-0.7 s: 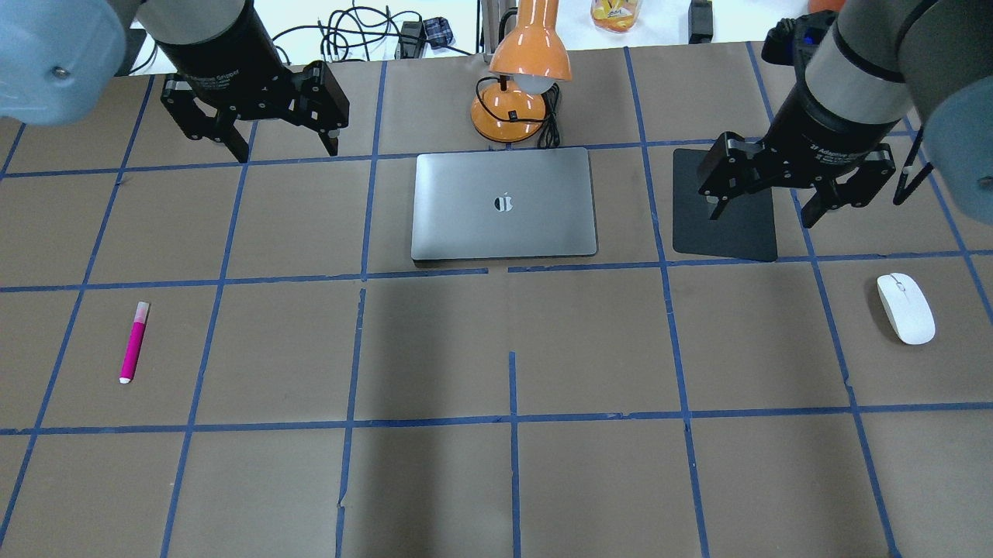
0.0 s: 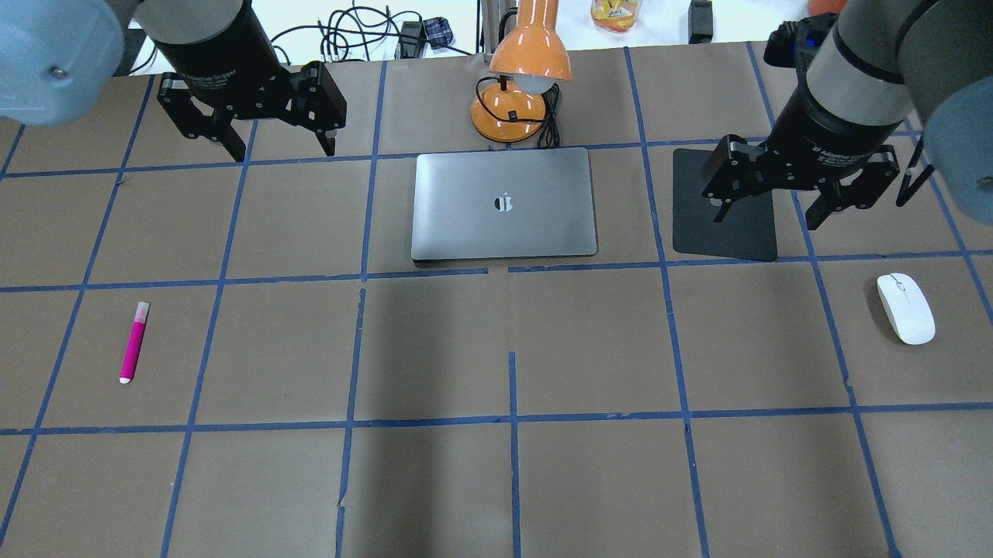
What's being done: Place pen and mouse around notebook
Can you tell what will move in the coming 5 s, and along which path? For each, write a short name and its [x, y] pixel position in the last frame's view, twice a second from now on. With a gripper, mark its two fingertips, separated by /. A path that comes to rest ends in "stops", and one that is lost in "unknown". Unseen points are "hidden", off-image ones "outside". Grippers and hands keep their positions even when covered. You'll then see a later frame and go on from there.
pink pen: [133, 343] [133, 343] [133, 343] [133, 343] [133, 343] [134, 343] [136, 343] [152, 340] [221, 308] [335, 287] [460, 291]
robot's left gripper: [246, 156]/[328, 151] [238, 173]/[320, 167] [138, 216]/[216, 213] [69, 271]/[133, 273] [89, 325]/[143, 327] [114, 340]/[156, 341] [135, 343]/[147, 343] [143, 346]/[153, 344] [221, 315]/[230, 310] [346, 293]/[353, 285] [462, 295]/[465, 285]
robot's right gripper: [719, 216]/[805, 223] [737, 218]/[824, 228] [842, 228]/[930, 240] [902, 227]/[979, 229] [898, 239]/[963, 234] [893, 265]/[953, 261] [884, 293]/[942, 289] [879, 299]/[935, 295] [876, 301]/[931, 297] [884, 302]/[921, 299] [888, 295]/[924, 292]

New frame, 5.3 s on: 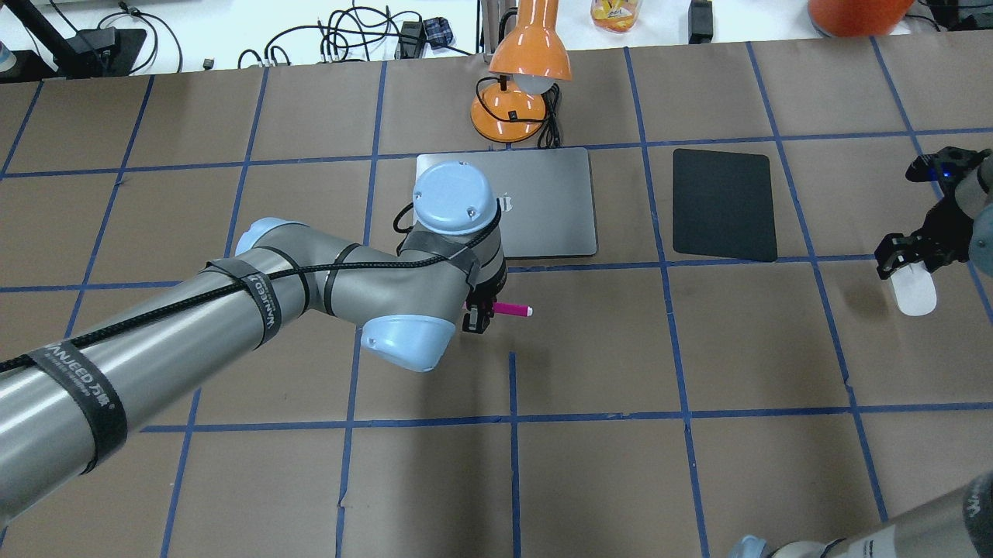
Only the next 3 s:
pink pen: [489, 307] [497, 315] [501, 325] stops
white computer mouse: [909, 281] [876, 249] [770, 186] [737, 184] [730, 187] [723, 189] [718, 191]
robot's left gripper: [487, 311]/[489, 301] [499, 326]/[500, 317] [499, 324]/[503, 307] [457, 269]/[488, 221] [365, 211]/[434, 189] [278, 204]/[356, 193] [272, 191]/[349, 181]
robot's right gripper: [882, 272]/[920, 270] [819, 215]/[857, 214] [746, 178]/[781, 180] [706, 180]/[740, 181] [698, 173]/[751, 175] [715, 159]/[778, 160] [721, 173]/[799, 176]

